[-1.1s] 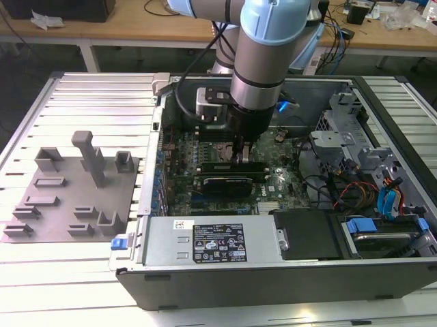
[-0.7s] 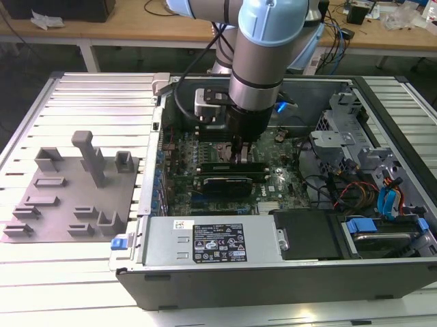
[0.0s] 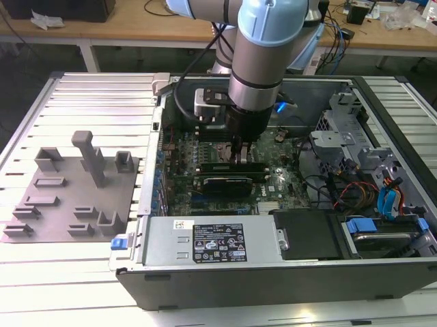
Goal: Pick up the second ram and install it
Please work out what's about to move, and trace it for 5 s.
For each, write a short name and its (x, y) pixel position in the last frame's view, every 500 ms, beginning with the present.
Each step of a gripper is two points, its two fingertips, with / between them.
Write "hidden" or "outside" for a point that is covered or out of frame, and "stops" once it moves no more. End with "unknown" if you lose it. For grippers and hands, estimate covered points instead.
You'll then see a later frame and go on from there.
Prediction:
gripper: (232, 170)/(232, 170) (232, 171)/(232, 171) (232, 172)/(232, 172) (232, 165)/(232, 169) (233, 157)/(233, 157) (233, 157)/(233, 157) (250, 159)/(250, 159) (257, 164)/(257, 164) (258, 168)/(258, 168) (258, 167)/(258, 167) (240, 165)/(240, 165)

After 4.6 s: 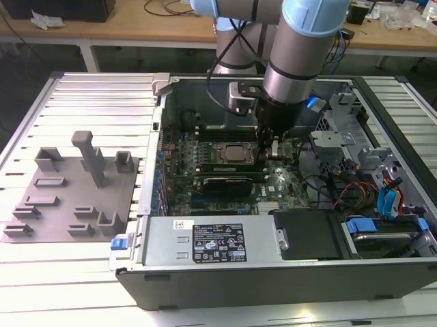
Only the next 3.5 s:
gripper: (257, 166)/(257, 166) (235, 166)/(235, 166) (217, 167)/(217, 167) (216, 169)/(216, 169) (222, 164)/(222, 164) (234, 158)/(234, 158) (236, 146)/(236, 146) (236, 144)/(236, 144)

